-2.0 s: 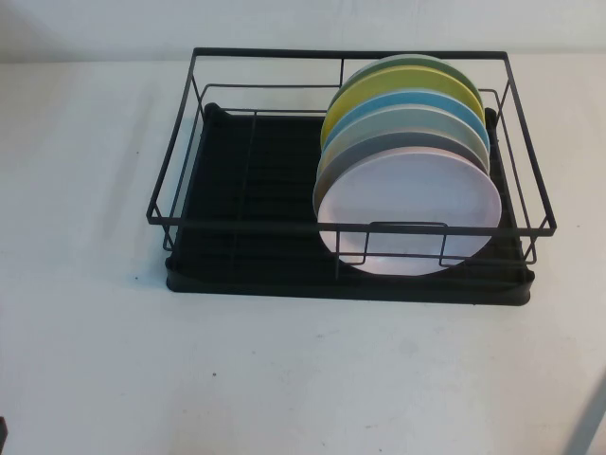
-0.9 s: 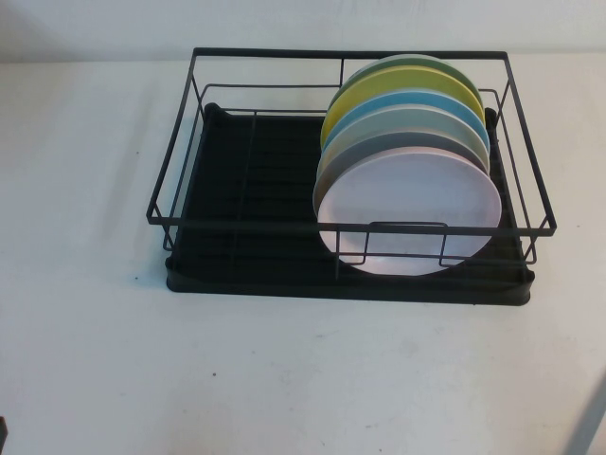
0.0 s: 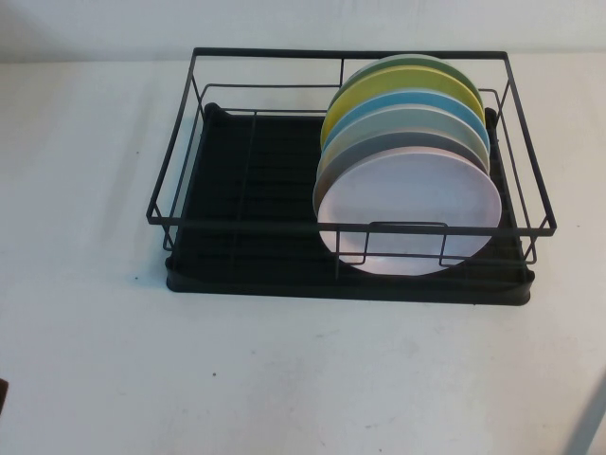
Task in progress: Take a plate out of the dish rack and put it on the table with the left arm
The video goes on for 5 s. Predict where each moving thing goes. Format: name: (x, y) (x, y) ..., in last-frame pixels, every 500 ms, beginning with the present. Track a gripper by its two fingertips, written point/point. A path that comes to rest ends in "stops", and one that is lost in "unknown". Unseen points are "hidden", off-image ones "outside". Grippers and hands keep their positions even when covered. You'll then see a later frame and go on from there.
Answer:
pink plate: (409, 211) (409, 211) (409, 211) (409, 211) (409, 211) (409, 211) (410, 208) (431, 146) (420, 200) (354, 402) (345, 393)
robot's left gripper: outside (38, 338)/(38, 338) (102, 189)/(110, 200) (299, 140)/(316, 183) (364, 151)/(381, 188) (371, 147)/(388, 181) (382, 155)/(390, 169) (385, 92)/(388, 98) (316, 105)/(319, 107) (268, 374)/(270, 375) (257, 355)/(287, 361)

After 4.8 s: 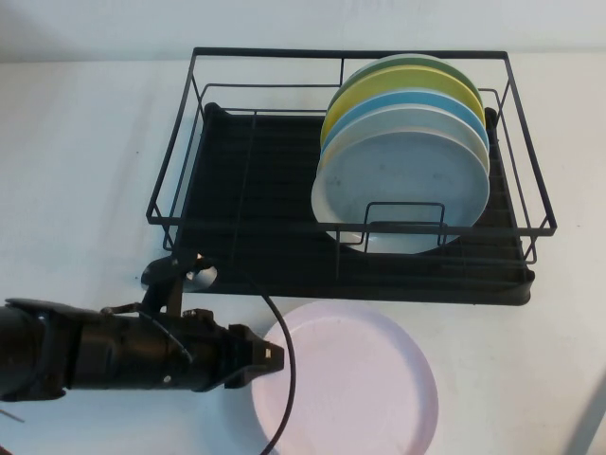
robot's left gripper: (274, 362)/(283, 363) (232, 312)/(247, 318) (160, 349)/(160, 349) (103, 325)/(103, 325) (50, 351)/(50, 352) (19, 419)/(19, 419) (5, 431)/(5, 431) stops

